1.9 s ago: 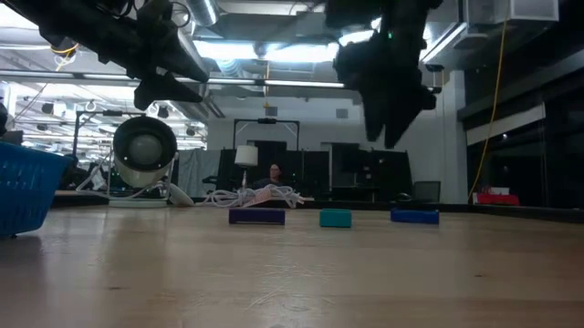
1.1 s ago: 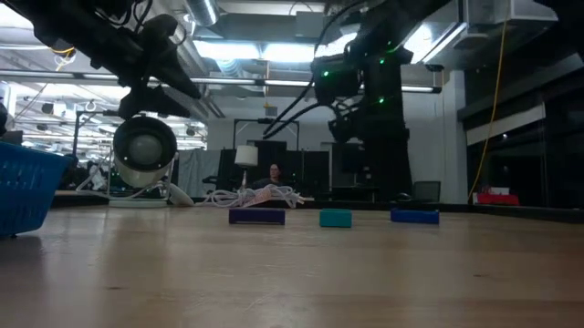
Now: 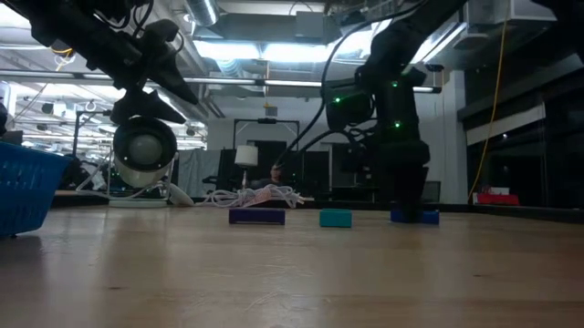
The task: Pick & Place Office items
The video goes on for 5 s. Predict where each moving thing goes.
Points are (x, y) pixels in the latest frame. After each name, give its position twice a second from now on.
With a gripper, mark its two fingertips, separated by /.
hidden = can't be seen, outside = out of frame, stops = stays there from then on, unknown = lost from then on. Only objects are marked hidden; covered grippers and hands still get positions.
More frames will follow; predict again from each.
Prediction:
blue rectangular box: (414, 216) (406, 216) (285, 140) (276, 48) hidden hidden hidden hidden hidden hidden hidden
robot's left gripper: (186, 122)/(197, 105) (185, 122)/(196, 107) (188, 119)/(199, 103) (192, 114)/(201, 97) (193, 110)/(198, 90) (193, 110)/(199, 90) (193, 110)/(199, 90) (198, 102)/(203, 81) (210, 80)/(212, 56) (203, 96)/(206, 76) (203, 99)/(205, 80)
robot's right gripper: (411, 233)/(411, 229) (392, 227)/(397, 226) (269, 138)/(279, 151) outside/(284, 31) outside outside outside outside (334, 39)/(369, 64) (302, 95)/(333, 112) (304, 168)/(340, 178)

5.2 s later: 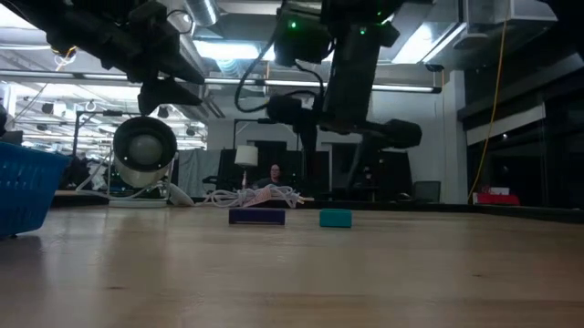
small teal block: (335, 218) (335, 218) (320, 194) (302, 164) (327, 98) (381, 26) hidden hidden hidden hidden hidden
robot's left gripper: (201, 102)/(204, 84) (200, 104)/(203, 85) (199, 106)/(202, 88) (198, 107)/(201, 89) (198, 108)/(201, 91) (196, 110)/(200, 92) (196, 110)/(200, 92) (196, 110)/(200, 92) (196, 110)/(200, 93) (196, 110)/(200, 93) (194, 115)/(198, 98)
robot's right gripper: (307, 185)/(344, 193) (312, 199)/(350, 205) (319, 228)/(356, 232) (303, 219)/(324, 223) (290, 98)/(306, 110) (456, 12)/(482, 30) outside outside outside (405, 131)/(457, 149) (289, 142)/(304, 150)

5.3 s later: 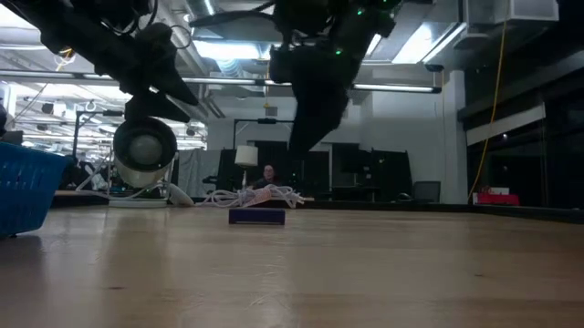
purple rectangular box: (256, 216) (256, 216) (256, 216) (255, 216) (255, 213) (330, 179) hidden hidden hidden hidden hidden
robot's left gripper: (190, 120)/(197, 105) (188, 126)/(196, 112) (188, 134)/(196, 121) (193, 129)/(201, 115) (195, 126)/(203, 112) (204, 116)/(211, 100) (211, 104)/(216, 87) (212, 103)/(217, 85) (211, 103)/(217, 85) (210, 106)/(218, 88) (216, 83)/(222, 60)
robot's right gripper: (291, 153)/(296, 159) (279, 194)/(282, 199) (263, 200)/(269, 206) (267, 222)/(273, 225) (269, 222)/(276, 226) (340, 177)/(344, 185) (471, 91)/(468, 109) outside outside outside outside/(544, 39)

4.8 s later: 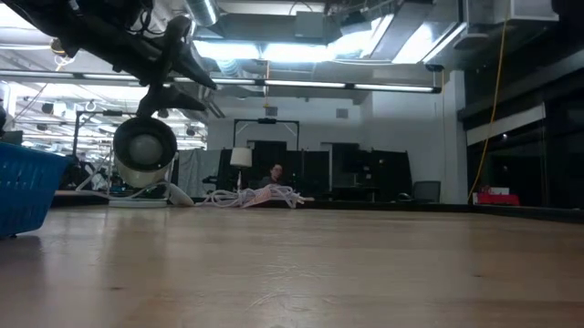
robot's left gripper: (207, 108)/(216, 89) outside outside outside outside (149, 41)/(131, 18) (158, 95)/(148, 77) (158, 96)/(148, 81) (158, 99)/(149, 80) (154, 82)/(141, 60) (131, 59)/(104, 30)
robot's right gripper: outside outside outside outside outside/(488, 2) outside/(485, 36) (508, 60)/(486, 88) (511, 99)/(491, 121) (522, 111)/(503, 138) (531, 115)/(508, 143) outside

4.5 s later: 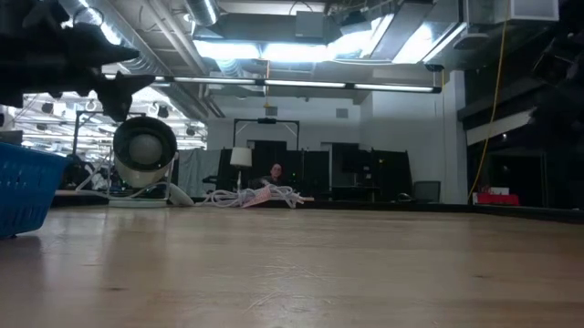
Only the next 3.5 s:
robot's left gripper: (154, 82)/(141, 60) (131, 59)/(104, 30) (128, 57)/(99, 27) stops
robot's right gripper: (531, 115)/(508, 143) outside outside stops

